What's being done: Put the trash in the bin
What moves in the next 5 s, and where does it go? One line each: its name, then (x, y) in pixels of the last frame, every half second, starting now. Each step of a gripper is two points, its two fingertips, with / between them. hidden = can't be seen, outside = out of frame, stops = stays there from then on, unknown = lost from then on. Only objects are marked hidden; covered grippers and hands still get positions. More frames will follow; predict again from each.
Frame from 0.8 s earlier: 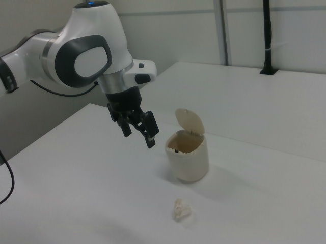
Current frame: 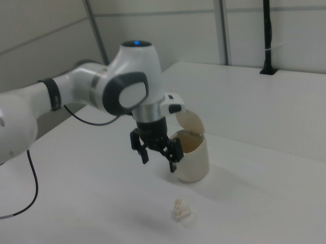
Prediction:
crumpled white paper: (182, 209) (182, 207) (182, 205) (183, 197) (183, 168) (184, 139) hidden hidden hidden hidden hidden
gripper: (173, 170)/(148, 162) (185, 200)/(161, 192) (193, 212)/(172, 206) (194, 198)/(184, 195) (195, 154)/(184, 153) (194, 139)/(182, 137) (188, 147)/(167, 142) (161, 144)/(139, 138) (146, 143)/(125, 135) (147, 141)/(126, 133) (151, 137)/(130, 129)

